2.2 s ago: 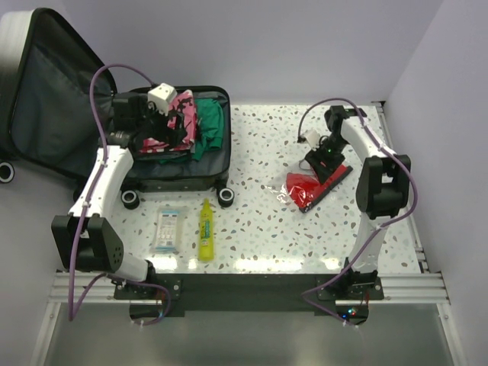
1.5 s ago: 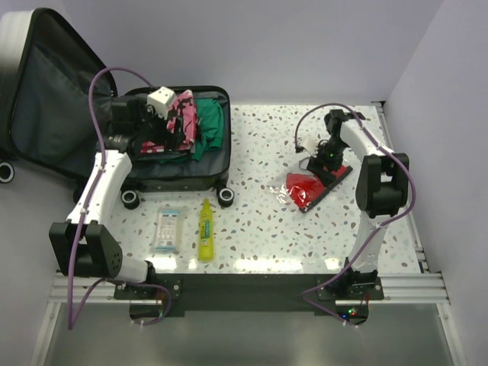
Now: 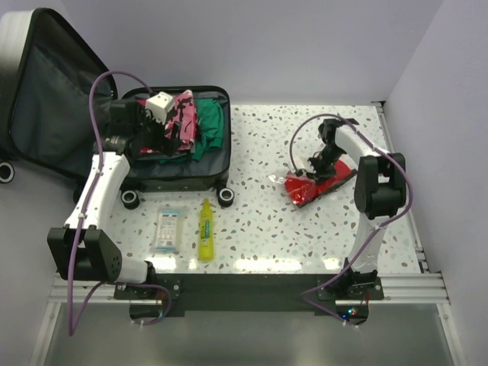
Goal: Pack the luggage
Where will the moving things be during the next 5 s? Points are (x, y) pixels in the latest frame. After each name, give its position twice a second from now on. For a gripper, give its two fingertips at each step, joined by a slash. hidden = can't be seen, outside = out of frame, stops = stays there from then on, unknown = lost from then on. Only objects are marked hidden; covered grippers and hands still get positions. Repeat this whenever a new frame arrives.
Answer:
red garment in clear bag: (316, 181) (246, 136) (188, 139) (175, 146) (179, 154) (183, 154) stops
robot's left gripper: (157, 131)/(180, 143) (119, 116)/(147, 121) (104, 108)/(136, 115) (107, 115)/(138, 121) (113, 133)/(142, 137) (127, 144)/(147, 147) (145, 151)/(163, 153) (147, 157)/(165, 159) (132, 126)/(158, 135) (148, 204)/(163, 225) (203, 207)/(190, 232)
robot's right gripper: (317, 184)/(317, 184) (259, 130)/(259, 130) (184, 153)/(184, 153) (178, 153)/(178, 153) (177, 171)/(181, 160) (179, 163)/(186, 149) (205, 153)/(206, 151) (212, 162)/(213, 160) (203, 154)/(216, 135) (224, 162)/(237, 142) (261, 173)/(277, 157)

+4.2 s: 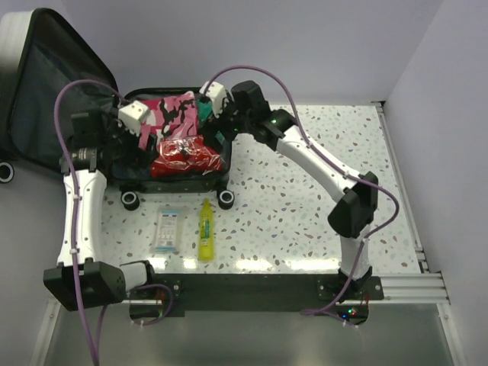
yellow bottle: (206, 231) (206, 231) (206, 231) (211, 230) (218, 228) hidden (170, 159) (166, 161) (169, 168) (170, 173) (170, 173)
robot's left gripper: (135, 140)/(159, 154) (165, 209)/(172, 235) (219, 212)/(200, 232) (224, 226)/(205, 237) (238, 220)/(228, 227) (226, 158)/(223, 171) (187, 136)/(189, 149) (157, 154)/(157, 165) (164, 147)/(164, 172) (171, 198)/(159, 225) (180, 222)/(162, 243)
robot's right gripper: (204, 143)/(218, 122) (240, 182)/(253, 163) (268, 168)/(286, 153) (278, 172)/(296, 157) (279, 172)/(297, 157) (278, 172)/(295, 157) (277, 174)/(293, 159) (276, 174)/(292, 160) (277, 175)/(293, 160) (275, 177)/(291, 162) (275, 178)/(291, 164)

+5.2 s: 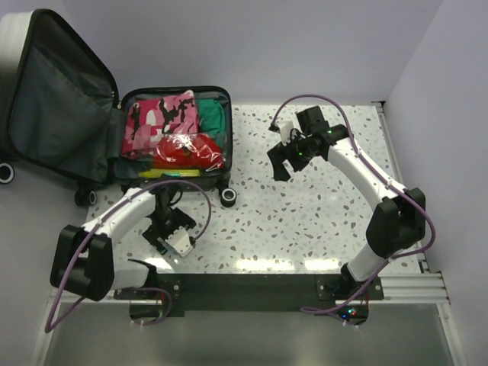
white and blue plastic packet: (168, 230) (194, 196) (174, 162) (153, 164) (154, 165) (154, 165) (154, 165) (154, 165) (154, 165) hidden hidden
astronaut-print suitcase: (111, 114) (111, 114) (111, 114) (111, 114) (111, 114) (111, 114) (112, 114) (115, 114) (144, 115) (161, 128) (167, 134)
robot's left gripper: (181, 227)/(162, 244) (197, 209)/(196, 210) (186, 151)/(186, 152) (157, 157)/(166, 166) (128, 106)/(155, 120) (30, 71)/(73, 80) outside/(34, 90) (45, 64)/(45, 64) (150, 47)/(150, 48) (225, 66)/(233, 89) (217, 68)/(237, 90)
robot's right gripper: (275, 179)/(291, 164) (276, 179)/(292, 164) (276, 179)/(292, 165) (275, 178)/(291, 164) (255, 151)/(272, 142) (222, 126)/(239, 122) (222, 127)/(238, 122) (224, 133)/(240, 128) (231, 139)/(248, 135) (257, 138)/(275, 136) (253, 126)/(270, 124)

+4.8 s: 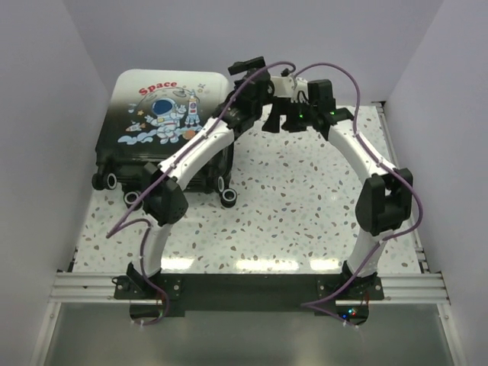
astronaut-print suitcase: (165, 133) (168, 134) (166, 134) (167, 135) (169, 136) (169, 135) (169, 134) (224, 137) (255, 141) (264, 143) (262, 141)
robot's left gripper: (240, 63)/(251, 89) (103, 79)/(136, 87) (76, 116)/(104, 117) (86, 107)/(110, 112) (197, 104)/(213, 116) (85, 102)/(113, 107) (81, 135)/(106, 140) (139, 142)/(159, 152) (185, 160)/(203, 168) (184, 166)/(202, 174) (183, 172)/(202, 179)
robot's right gripper: (262, 129)/(280, 128) (249, 137)/(265, 136) (252, 146)/(259, 146) (244, 145)/(252, 143) (274, 149)/(282, 148) (272, 147)/(288, 143) (273, 147)/(292, 143) (281, 155)/(300, 149) (335, 148)/(359, 142) (325, 167)/(341, 165) (319, 149)/(327, 149)

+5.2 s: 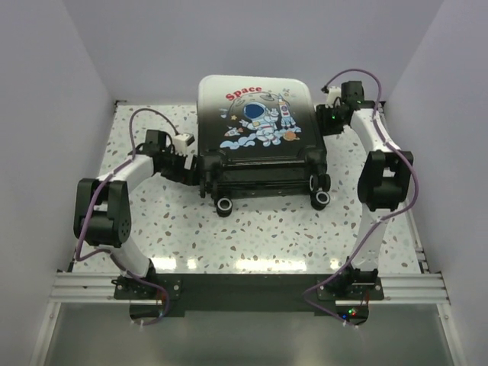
astronaut-print suitcase: (262, 138) (256, 135) (256, 135) (256, 135) (256, 135) (254, 130) (253, 130) (254, 130) (253, 131) (250, 137) (252, 138)
robot's left gripper: (184, 177)/(202, 183) (185, 175)/(203, 180) (174, 163)/(193, 175) (172, 157)/(192, 171) (171, 159)/(190, 172) (174, 163)/(192, 180) (191, 172)/(199, 188) (200, 163)/(205, 174) (205, 165)/(205, 165) (205, 192)/(205, 192) (218, 201)/(218, 201)
robot's right gripper: (310, 135)/(318, 135) (310, 116)/(330, 112) (320, 144)/(341, 130) (315, 183)/(335, 168) (312, 177)/(332, 166) (319, 164)/(332, 157) (318, 155)/(331, 148) (318, 160)/(331, 152) (318, 159)/(331, 152) (318, 163)/(331, 157) (320, 166)/(334, 160)

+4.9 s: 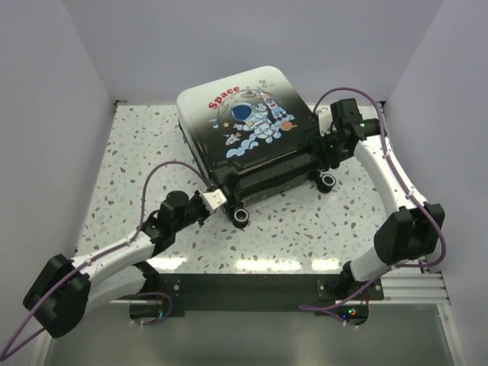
astronaut-print suitcase: (251, 139) (256, 131) (254, 132) (252, 133) (252, 135) (251, 136) (250, 137) (243, 137) (238, 136) stops
robot's left gripper: (218, 201)/(218, 201) (205, 173)/(205, 173) (212, 191)/(212, 191) (225, 196)/(225, 196) (261, 191)/(261, 191) (293, 181)/(293, 181) (308, 190)/(314, 205) (266, 175)/(279, 198) (183, 159)/(207, 173) (183, 177)/(201, 184) (188, 178)/(202, 179)
robot's right gripper: (320, 166)/(333, 160) (315, 166)/(328, 161) (312, 166)/(325, 163) (315, 163)/(328, 160) (316, 164)/(330, 160) (317, 165)/(330, 161) (313, 169)/(326, 165) (304, 172)/(317, 169) (290, 171)/(303, 169) stops

